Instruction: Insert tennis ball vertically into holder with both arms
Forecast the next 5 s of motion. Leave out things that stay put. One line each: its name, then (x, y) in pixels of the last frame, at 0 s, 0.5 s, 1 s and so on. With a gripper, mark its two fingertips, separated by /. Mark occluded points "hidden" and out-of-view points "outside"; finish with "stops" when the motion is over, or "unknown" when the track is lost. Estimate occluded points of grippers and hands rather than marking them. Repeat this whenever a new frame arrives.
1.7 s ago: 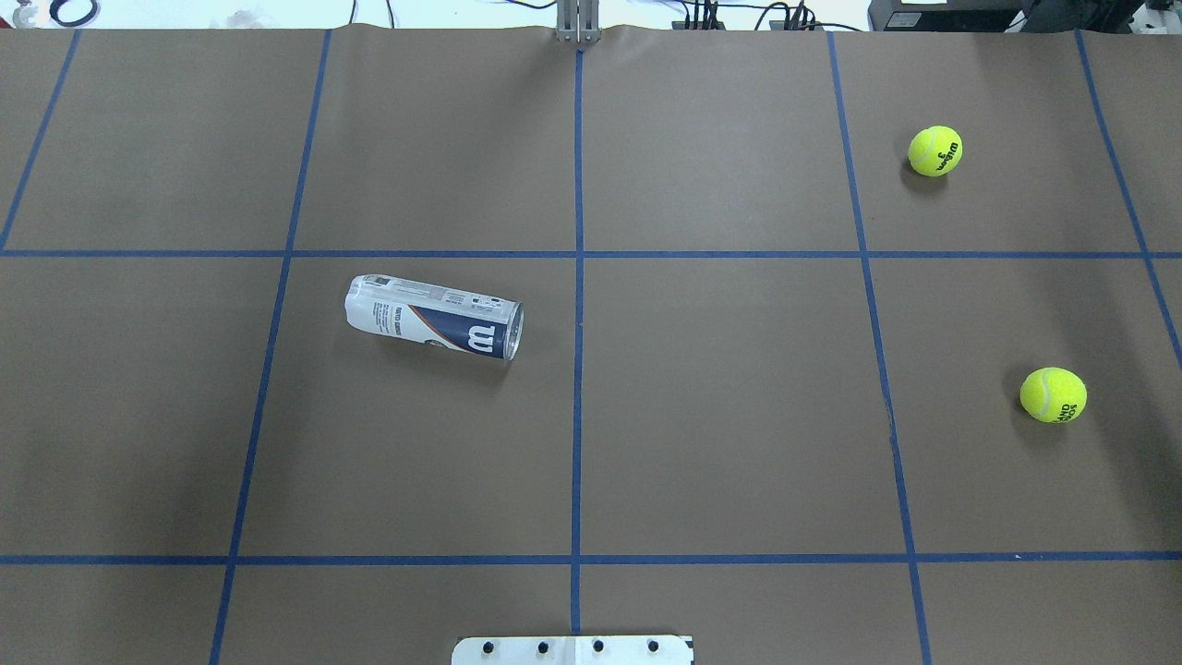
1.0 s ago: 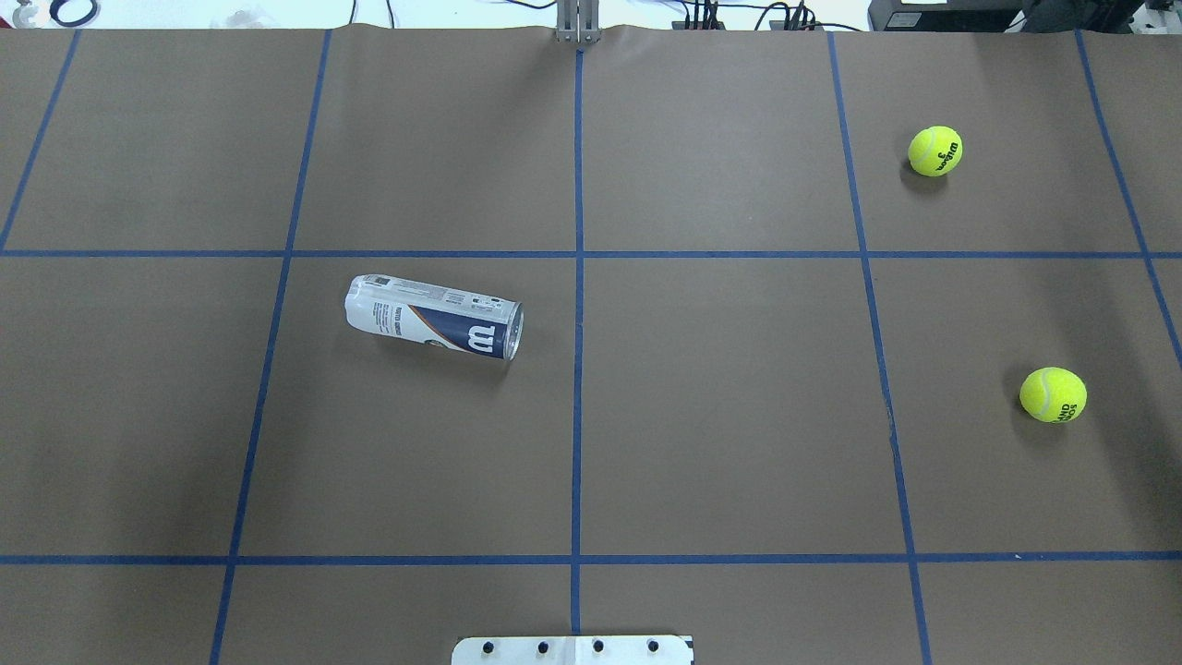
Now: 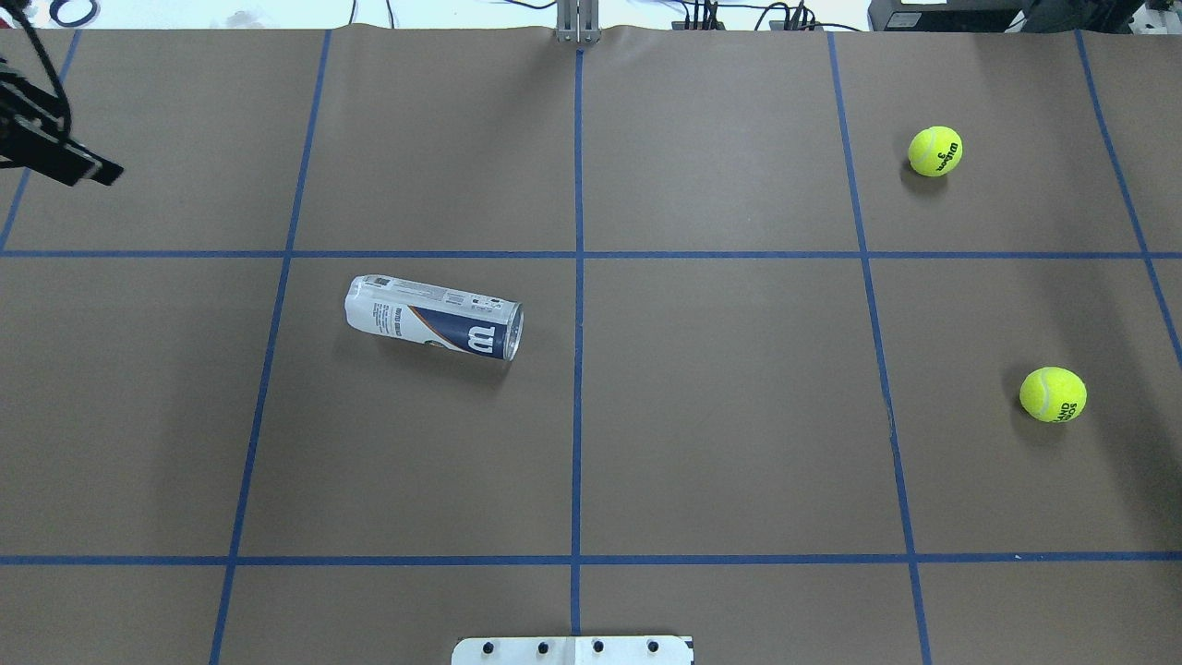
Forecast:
white and blue tennis ball can: (434, 318) (434, 318) (434, 318) (434, 318) (434, 318) (434, 318) (434, 318) (434, 318) (435, 318) (443, 315) (466, 300)
robot's left gripper: (65, 118)/(114, 177) (360, 201)/(375, 278) (485, 230)/(490, 304) (529, 242)/(525, 313) (529, 263)/(524, 332) (527, 275)/(521, 343) (519, 281)/(513, 348) (519, 292)/(512, 358) (519, 297)/(512, 363) (522, 305)/(517, 363) (547, 272)/(550, 332)

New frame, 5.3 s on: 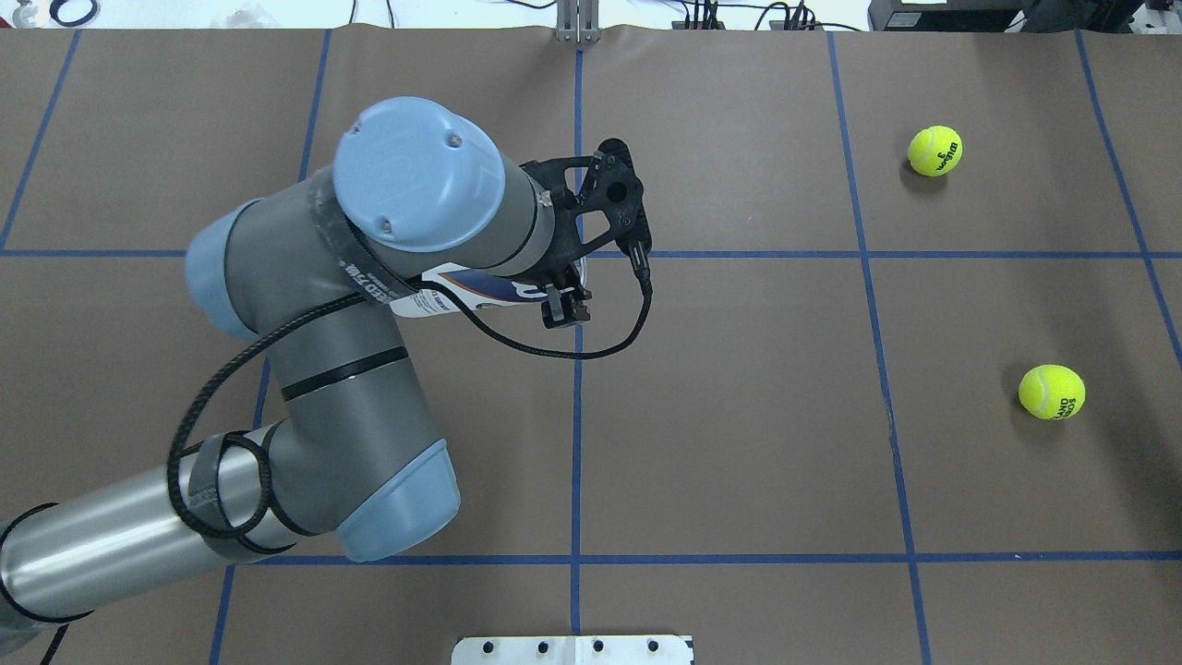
white and blue tennis ball can: (486, 283) (550, 247) (583, 207) (551, 222) (526, 235) (523, 240) (523, 242) (522, 245) stops
robot's left gripper: (564, 231)/(579, 296) (592, 166)/(635, 229) (579, 128)/(629, 176) (530, 153)/(570, 195) (503, 175)/(538, 216) (498, 181)/(533, 221) (498, 183)/(532, 223) (497, 186)/(533, 229) (494, 187)/(535, 237) (504, 168)/(547, 221) (414, 142)/(462, 195)

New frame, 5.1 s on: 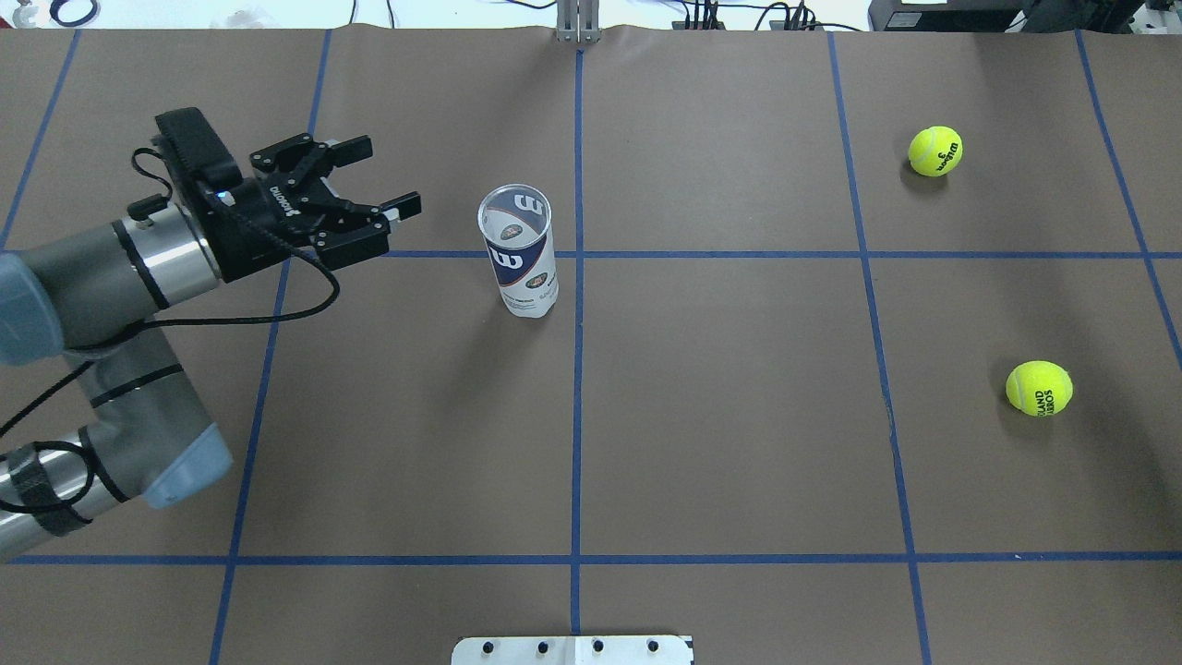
yellow Roland Garros tennis ball: (1038, 388) (1038, 390) (1038, 390) (1038, 390) (1038, 390) (1038, 390) (1038, 389) (1031, 364) (1019, 330) (993, 277) (963, 242)
robot's left gripper: (373, 149)/(420, 201) (312, 202)/(351, 240) (308, 214)/(346, 248) (310, 213)/(349, 247) (311, 215)/(350, 248) (308, 218)/(347, 252) (310, 218)/(348, 251) (320, 214)/(359, 247) (368, 232)/(406, 266) (409, 277)/(445, 319) (459, 293)/(500, 336)
robot's right gripper: outside (1113, 206)/outside (1023, 289)/(1092, 296) (1010, 350)/(1078, 350) (1020, 366)/(1088, 361) (1005, 378)/(1071, 371) (1002, 390)/(1067, 383) (1003, 383)/(1049, 377) (994, 324)/(1039, 322) (968, 274)/(1011, 274) (939, 238)/(983, 240)

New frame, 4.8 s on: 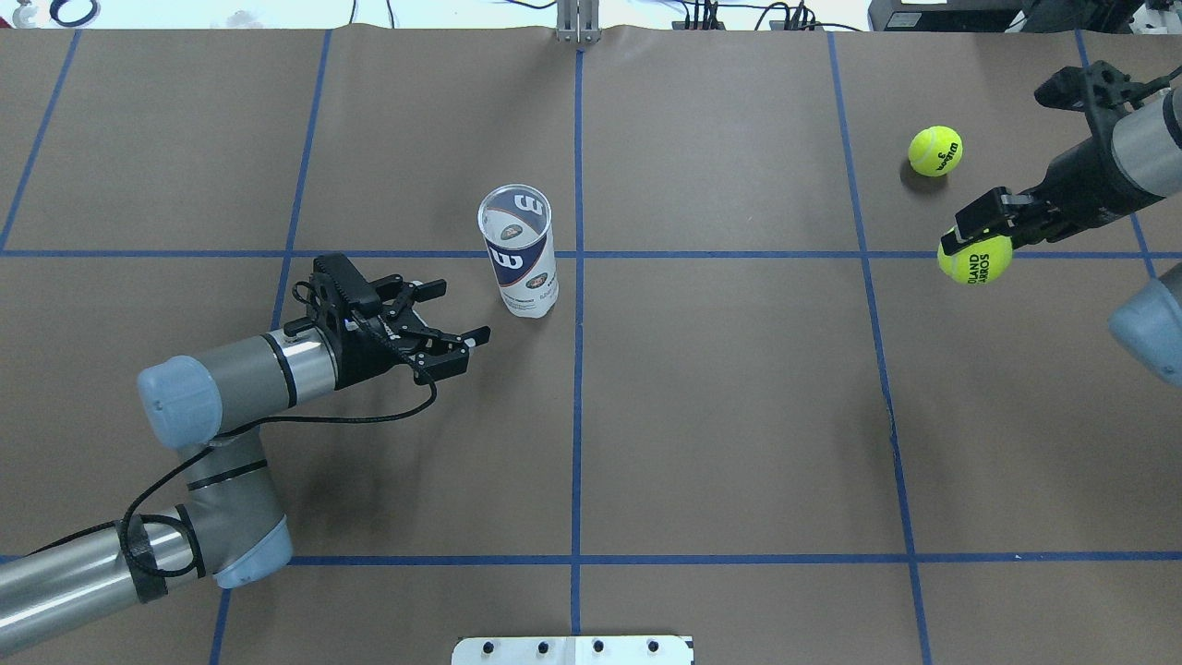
yellow Roland Garros tennis ball: (973, 253) (941, 219) (924, 207) (918, 205) (918, 205) (918, 205) (918, 205) (916, 203) (899, 195) (833, 176) (750, 153)
robot's left gripper: (447, 288)/(487, 332) (476, 297)/(518, 341) (497, 288)/(540, 330) (494, 282)/(538, 327) (490, 272)/(534, 316) (491, 263)/(536, 307) (504, 258)/(550, 302) (501, 253)/(547, 296) (510, 253)/(556, 295) stops
robot's right gripper: (948, 248)/(992, 249) (913, 211)/(959, 219) (893, 197)/(940, 208) (891, 196)/(938, 207) (890, 196)/(937, 207) (890, 196)/(937, 207) (891, 197)/(938, 208) (890, 195)/(937, 206) (873, 187)/(920, 198) (827, 174)/(875, 188) (723, 138)/(775, 165)

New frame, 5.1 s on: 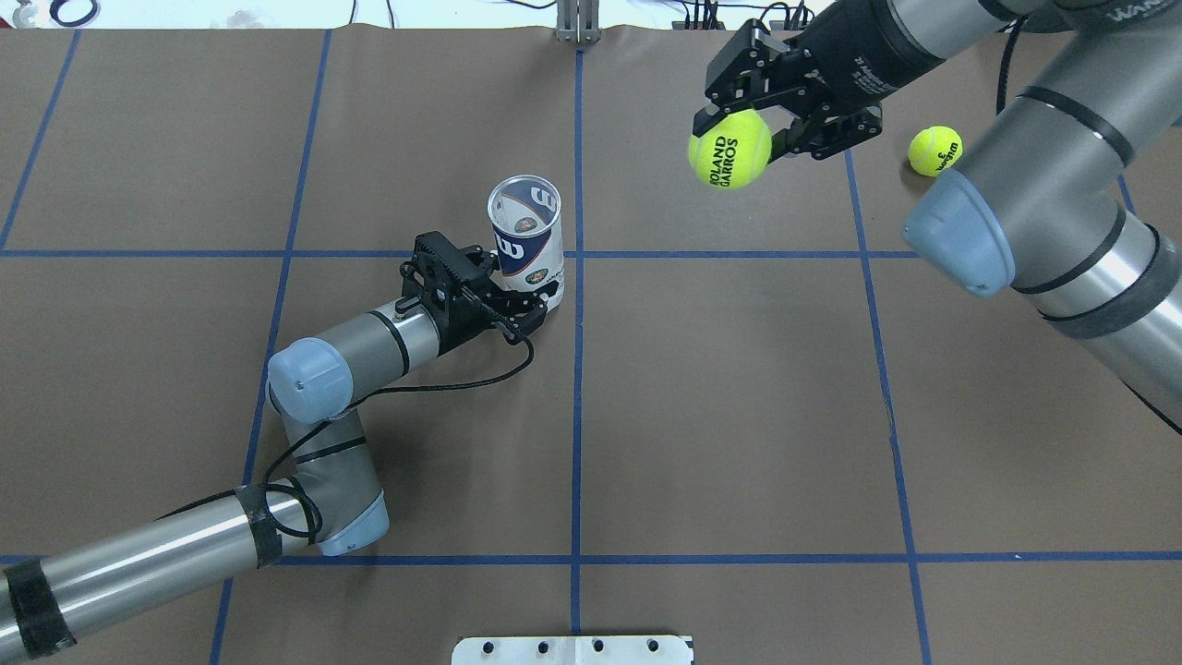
white and blue tennis ball can: (528, 242) (526, 236) (523, 233) (521, 231) (518, 227) (517, 223) stops
yellow Roland Garros tennis ball: (730, 148) (608, 147) (535, 138) (505, 141) (507, 150) (512, 162) (516, 209) (523, 248) stops
robot's left gripper: (521, 255)/(556, 286) (519, 248)/(551, 277) (517, 245)/(550, 274) (516, 242)/(548, 271) (512, 236)/(544, 265) stops
robot's right gripper: (693, 130)/(746, 159) (570, 131)/(629, 158) (507, 123)/(566, 146) (472, 129)/(530, 150) (481, 138)/(538, 158) (485, 143)/(542, 163) (473, 137)/(553, 167) (517, 122)/(597, 149) (743, 64)/(816, 71) (853, 79)/(918, 69) (910, 112)/(969, 93)

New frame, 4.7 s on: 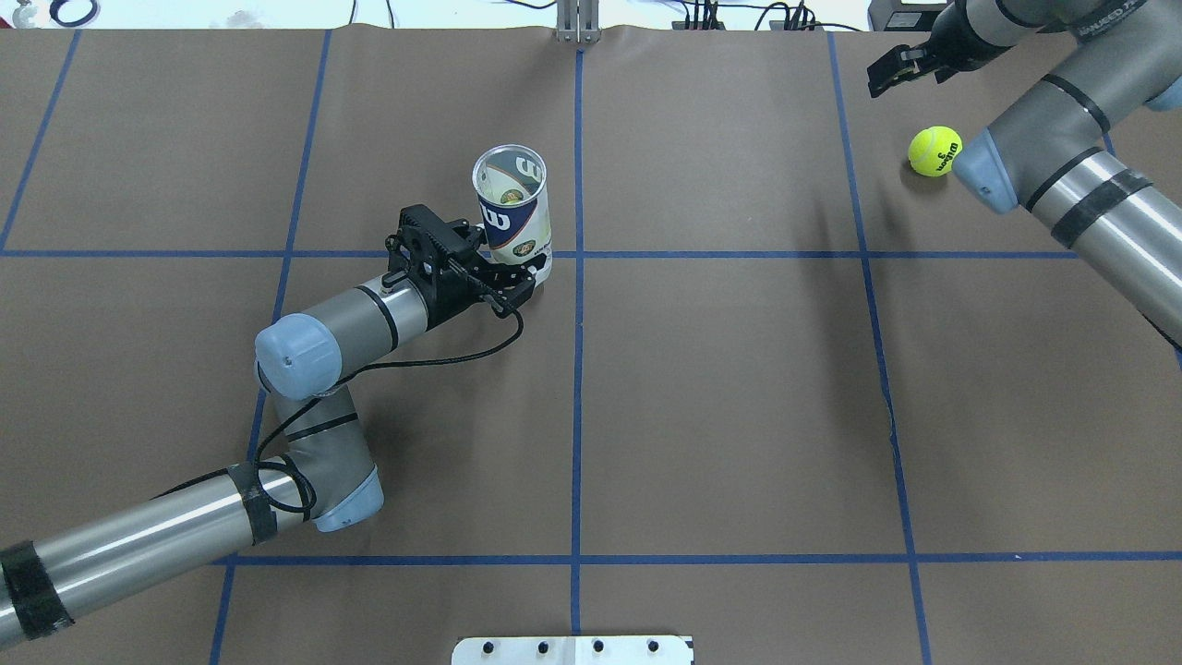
yellow Wilson tennis ball: (934, 151) (934, 151) (934, 151) (934, 151) (921, 113) (888, 67) (757, 16) (549, 93) (508, 151) (512, 169) (517, 177)
robot's right gripper: (878, 92)/(939, 78) (922, 123)/(981, 102) (921, 147)/(979, 124) (915, 162)/(970, 140) (912, 152)/(952, 136) (878, 71)/(922, 62) (706, 18)/(760, 31) (504, 93)/(567, 115) (473, 152)/(536, 168) (483, 163)/(543, 178) (490, 164)/(550, 179)

